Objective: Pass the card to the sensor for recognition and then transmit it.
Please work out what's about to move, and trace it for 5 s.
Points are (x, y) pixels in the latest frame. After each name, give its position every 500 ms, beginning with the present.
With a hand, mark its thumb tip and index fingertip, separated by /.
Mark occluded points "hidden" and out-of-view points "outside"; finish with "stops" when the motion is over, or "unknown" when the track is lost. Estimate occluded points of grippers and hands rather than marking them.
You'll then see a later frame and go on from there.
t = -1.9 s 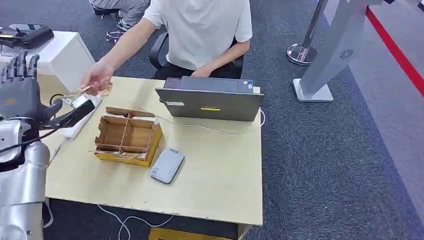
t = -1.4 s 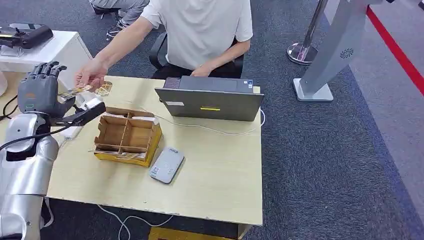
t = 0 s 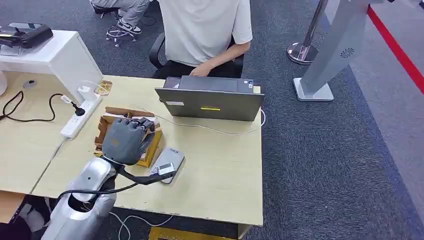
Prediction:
gold patterned card: (145, 133) (157, 154) hidden hidden hidden (131, 156) stops
gold patterned card: hidden hidden hidden hidden hidden (129, 83) (127, 86) (125, 89) stops
robot hand: (152, 133)/(152, 126) (160, 157)/(162, 147) (160, 151)/(161, 141) (147, 131)/(146, 115) (126, 114)/(125, 84) (109, 104)/(108, 65) (110, 125)/(109, 86) (111, 145)/(111, 108) (113, 160)/(114, 125) (118, 156)/(119, 122) (122, 154)/(125, 120)
human hand on the left: outside outside outside outside outside (136, 76)/(130, 81) (165, 67)/(161, 71) (193, 58)/(193, 61) (216, 50)/(218, 53) (213, 45)/(219, 51) (212, 42)/(220, 49)
human hand on the right: (190, 74)/(192, 79) (190, 74)/(192, 79) (190, 74)/(192, 79) (191, 74)/(193, 79) (191, 74)/(194, 79) (193, 75)/(196, 80) (197, 77)/(200, 82) (200, 79)/(204, 85) (203, 81)/(207, 87) stops

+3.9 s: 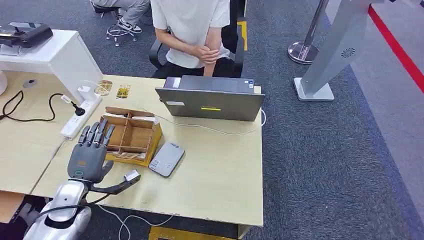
gold patterned card: (131, 156) (131, 157) (131, 158) (133, 158) (134, 158) (134, 157) (135, 157) (135, 153) (136, 146) (135, 125) (115, 78)
robot hand: (112, 161)/(113, 125) (117, 157)/(118, 122) (121, 153)/(124, 119) (125, 156)/(128, 123) (126, 161)/(132, 124) (134, 163)/(140, 125) (136, 162)/(143, 125) (136, 155)/(139, 139) (139, 148)/(139, 139) (142, 126)/(140, 117) (121, 77)/(118, 67)
human hand on the left: (217, 51)/(218, 54) (214, 46)/(219, 51) (211, 42)/(220, 49) (212, 42)/(222, 48) (217, 40)/(225, 43) (217, 40)/(225, 44) (217, 40)/(225, 44) (216, 40)/(225, 44) (200, 47)/(209, 52) (142, 76)/(148, 83) (140, 87)/(132, 100)

